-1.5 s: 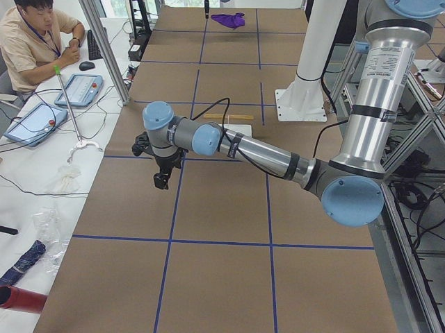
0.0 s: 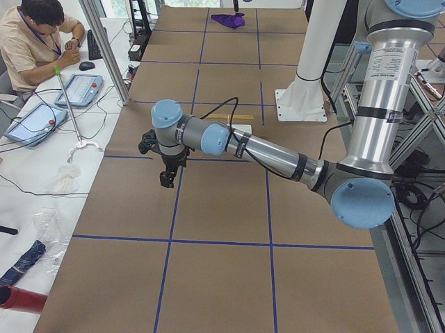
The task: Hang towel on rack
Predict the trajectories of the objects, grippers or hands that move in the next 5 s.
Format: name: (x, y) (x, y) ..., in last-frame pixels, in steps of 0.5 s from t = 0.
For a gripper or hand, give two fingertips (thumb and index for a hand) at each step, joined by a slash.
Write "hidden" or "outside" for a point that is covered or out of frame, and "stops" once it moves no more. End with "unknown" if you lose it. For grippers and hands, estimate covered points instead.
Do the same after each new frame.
purple towel: (229, 20) (229, 20) (229, 20) (229, 19) (216, 21) (202, 23) (195, 36) (196, 50) (201, 61) (206, 72) (209, 76)
robot's left gripper: (171, 187)/(183, 168) (170, 185)/(182, 166) (170, 185)/(182, 166) (170, 184)/(182, 165) (168, 181)/(180, 162) (162, 157)/(169, 139) (163, 134)/(168, 116) (182, 119)/(183, 102) (193, 98)/(187, 84) (196, 87)/(189, 76) (202, 84)/(197, 75)
robot's right gripper: (237, 16)/(236, 12) (240, 17)/(239, 13) (240, 17)/(239, 14) (237, 13)/(237, 13) (224, 2)/(224, 2) (207, 2)/(207, 2) (193, 15)/(193, 15) (194, 32)/(194, 32) (200, 51)/(200, 51) (207, 56)/(207, 56) (208, 55)/(208, 55)

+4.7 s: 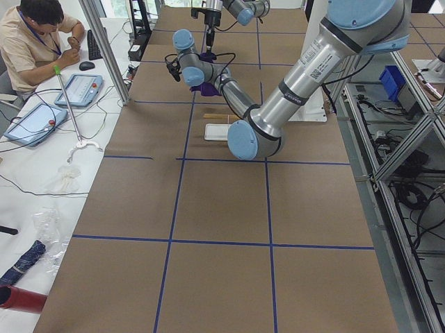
purple towel: (208, 76) (210, 75) (209, 80) (207, 97) (220, 107) (221, 113) (220, 120) (219, 123) stops
robot's left gripper: (198, 85)/(191, 74) (203, 83)/(199, 76) (201, 78)/(201, 78) (206, 77)/(206, 76) (217, 83)/(217, 83) (214, 118)/(214, 118) (212, 138)/(212, 137) (208, 155)/(209, 146) (194, 180)/(200, 162) (170, 209)/(181, 190) (171, 218)/(183, 197)
robot's right gripper: (208, 56)/(208, 56) (208, 55)/(208, 55) (209, 53)/(209, 53) (213, 48)/(214, 48) (208, 42)/(211, 42) (206, 43)/(208, 42) (206, 43)/(208, 42) (205, 42)/(207, 40) (204, 35)/(206, 30) (209, 21)/(209, 15) (214, 13)/(214, 8)

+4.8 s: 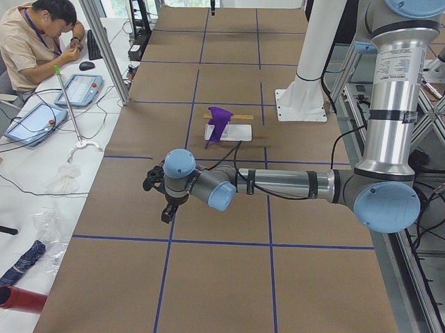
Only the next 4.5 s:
human hand on the left: (73, 47)/(78, 46) (73, 47)/(78, 46) (73, 47)/(78, 46) (73, 47)/(78, 46) (71, 46)/(76, 46) (70, 46)/(75, 46) (66, 44)/(71, 47) (62, 43)/(67, 47) stops
robot's left gripper: (169, 219)/(181, 199) (175, 210)/(184, 189) (172, 212)/(183, 191) (177, 219)/(188, 197) (180, 220)/(190, 198) (189, 224)/(198, 201) (177, 219)/(188, 197) (168, 215)/(180, 194) (168, 216)/(179, 195) (163, 217)/(176, 197)
robot's right gripper: (213, 16)/(213, 10) (215, 11)/(214, 6) (214, 12)/(213, 7) (213, 11)/(212, 6) (213, 12)/(213, 7) (213, 12)/(212, 7) (213, 12)/(212, 7) (212, 11)/(212, 6) (210, 9)/(208, 4) (208, 5)/outside

